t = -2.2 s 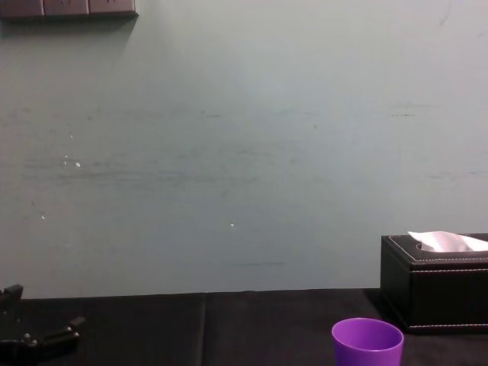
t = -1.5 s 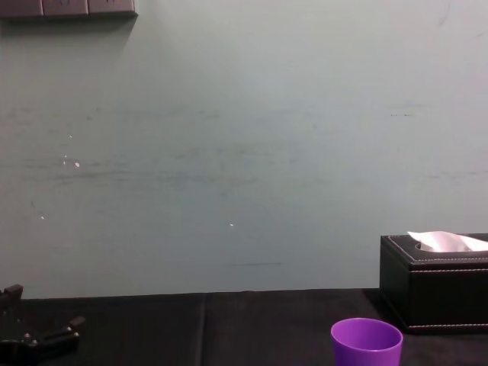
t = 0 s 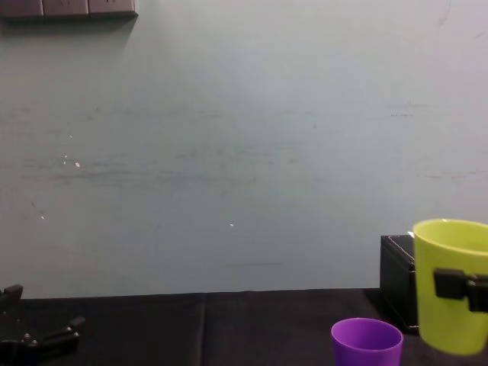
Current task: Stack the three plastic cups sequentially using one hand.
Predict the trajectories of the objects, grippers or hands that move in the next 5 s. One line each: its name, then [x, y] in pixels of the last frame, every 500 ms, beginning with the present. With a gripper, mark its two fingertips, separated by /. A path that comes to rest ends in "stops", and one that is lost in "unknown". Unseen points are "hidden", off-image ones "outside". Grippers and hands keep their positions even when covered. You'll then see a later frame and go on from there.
lime green plastic cup: [458, 286] [425, 284] [393, 283] [372, 293] [370, 319] [368, 345] [368, 355] stops
right gripper: [438, 282]/[465, 262] [404, 281]/[432, 261] [370, 279]/[399, 261] [349, 282]/[381, 262] [348, 291]/[383, 266] [346, 300]/[385, 270] [351, 307]/[391, 272] [393, 317]/[435, 279] [444, 326]/[486, 287] outside outside

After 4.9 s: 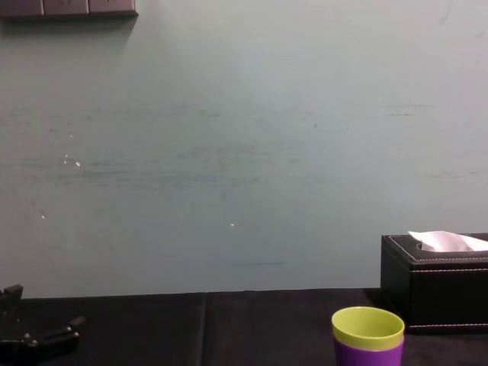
blue plastic cup: hidden hidden hidden hidden hidden hidden [369, 360] [415, 323] [412, 269] [389, 258] [382, 268]
right gripper: outside outside outside outside outside outside outside [387, 322]/[424, 295] [385, 262]/[418, 243] [362, 248]/[395, 232] [356, 258]/[389, 241]

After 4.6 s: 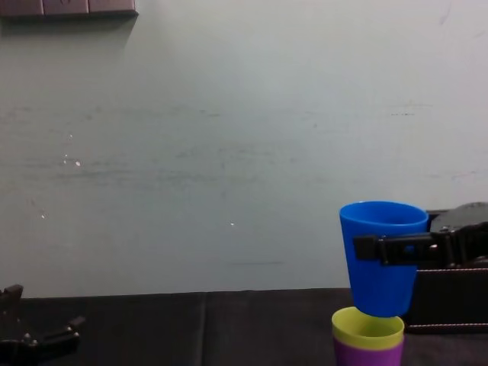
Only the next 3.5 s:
blue plastic cup: [383, 258] [381, 271] [380, 284] [377, 294] [373, 300] [371, 318] [369, 335] [368, 345]
right gripper: [357, 248]/[390, 232] [356, 260]/[388, 243] [355, 272]/[387, 255] [353, 284]/[384, 266] [349, 292]/[380, 274] [367, 280]/[403, 259] [384, 269]/[425, 243] [395, 262]/[438, 234]

